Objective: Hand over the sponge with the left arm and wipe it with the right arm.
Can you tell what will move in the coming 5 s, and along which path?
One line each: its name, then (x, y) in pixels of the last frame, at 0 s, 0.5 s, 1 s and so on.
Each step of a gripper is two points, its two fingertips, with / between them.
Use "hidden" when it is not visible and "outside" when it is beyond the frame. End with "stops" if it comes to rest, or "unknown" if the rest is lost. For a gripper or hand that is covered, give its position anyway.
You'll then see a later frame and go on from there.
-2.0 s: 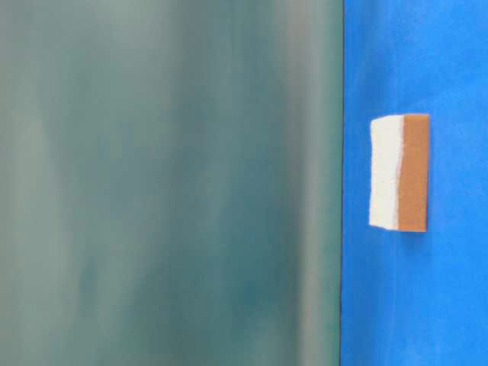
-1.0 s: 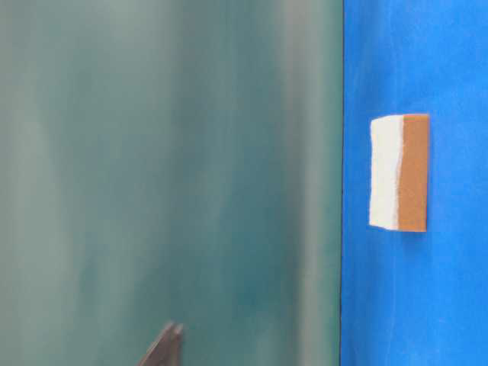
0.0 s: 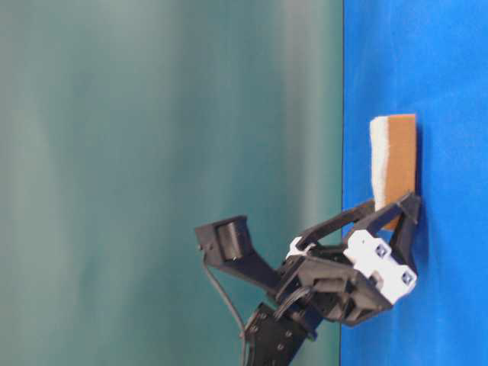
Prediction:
brown and white sponge: (393, 172) (397, 170) (371, 174) (327, 185) (306, 188) (304, 188) (312, 189) (311, 189) (301, 183) (291, 159) (397, 151)
left gripper: (417, 195)/(384, 200) (420, 194)/(398, 196) (387, 201)/(374, 203) (344, 217)/(335, 218) (327, 223)/(319, 223) (324, 222)/(317, 222) (325, 223)/(318, 223) (320, 221)/(308, 222) (292, 235)/(275, 235) (200, 319)/(188, 314) (180, 341)/(168, 335)
right gripper: outside outside outside outside (136, 32)/(145, 27) (189, 100)/(198, 94) (282, 164)/(281, 161) (312, 175)/(307, 172) (297, 165)/(298, 160) (286, 141)/(288, 136) (393, 135)/(386, 132)

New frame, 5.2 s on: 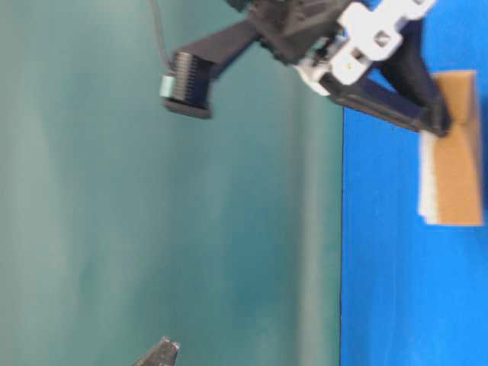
brown and white sponge: (450, 149) (423, 148) (415, 151) (476, 149) (441, 148) (415, 151) (470, 163) (477, 167) (448, 162) (445, 163) (450, 164)
right gripper: (445, 134)/(435, 132) (418, 137)/(410, 135) (411, 140)/(404, 138) (476, 130)/(469, 130) (439, 134)/(433, 133) (411, 141)/(404, 139) (467, 144)/(459, 141) (475, 139)/(472, 136) (439, 150)/(431, 147) (440, 152)/(428, 150) (410, 145)/(392, 145)

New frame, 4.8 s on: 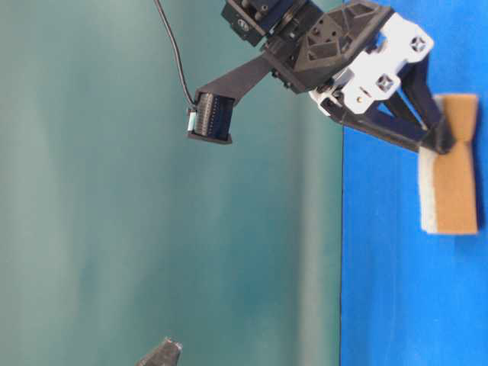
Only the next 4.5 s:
left gripper: (181, 345)/(168, 338) (181, 345)/(168, 338) (180, 345)/(167, 338) (165, 357)/(152, 351) outside outside outside outside outside outside
right gripper: (448, 152)/(429, 150) (353, 135)/(338, 137) (260, 118)/(250, 123) (233, 96)/(224, 104) outside outside outside outside outside outside

